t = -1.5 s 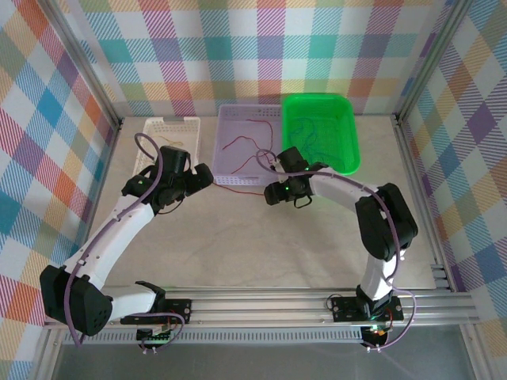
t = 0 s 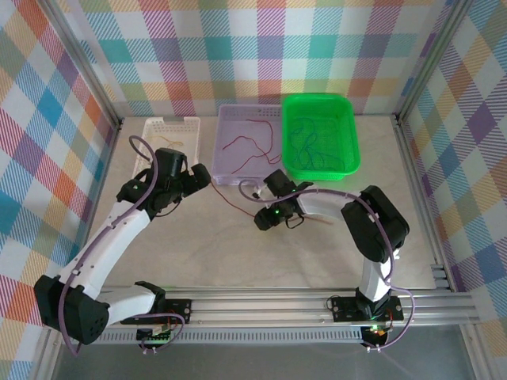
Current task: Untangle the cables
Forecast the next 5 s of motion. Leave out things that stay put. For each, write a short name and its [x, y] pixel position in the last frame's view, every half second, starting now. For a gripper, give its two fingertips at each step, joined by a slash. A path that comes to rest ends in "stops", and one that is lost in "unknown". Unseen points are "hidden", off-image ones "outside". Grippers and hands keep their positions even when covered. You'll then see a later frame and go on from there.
red cable: [265, 215] [260, 228] [254, 240] [249, 240] [247, 232] [248, 232] [249, 231] [246, 198] [242, 157] [239, 127] [243, 138]
robot's left gripper: [176, 190]/[203, 176] [175, 192]/[201, 178] [175, 194]/[201, 180] [181, 206]/[206, 192] [198, 210]/[221, 196] [218, 213]/[236, 201] [230, 207]/[230, 207] [224, 196]/[224, 196] [226, 136]/[226, 136] [232, 92]/[232, 92] [237, 103]/[238, 103]
robot's right gripper: [259, 224]/[268, 218] [259, 229]/[262, 226] [254, 248]/[254, 248] [248, 246]/[248, 246] [238, 223]/[238, 223] [238, 224]/[238, 224] [238, 223]/[238, 222] [237, 223]/[244, 212] [262, 204]/[285, 185] [273, 205]/[298, 187] [273, 212]/[297, 194]

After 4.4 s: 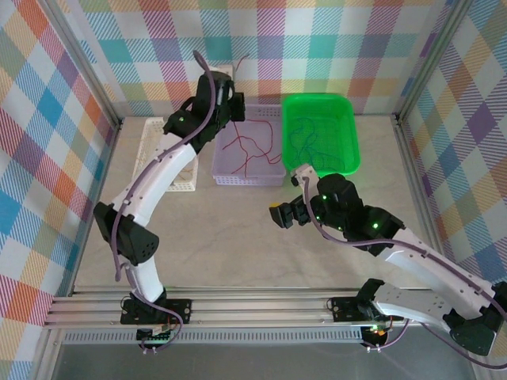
red cable: [238, 124] [242, 135] [246, 146] [246, 155] [249, 153] stops
robot's left gripper: [233, 98]/[233, 98] [235, 95]/[236, 95] [240, 129]/[241, 129] [244, 152]/[245, 152] [242, 149]/[247, 149] [231, 145]/[254, 142] [197, 137]/[227, 130] [161, 177]/[192, 172] [139, 195]/[167, 185] [155, 193]/[182, 188] [160, 188]/[187, 185]
robot's right gripper: [272, 205]/[297, 187] [273, 210]/[297, 192] [272, 215]/[296, 198] [271, 218]/[295, 200] [271, 217]/[295, 201] [276, 212]/[301, 197] [341, 173]/[369, 181] [350, 188]/[376, 195] [339, 181]/[366, 184] stops

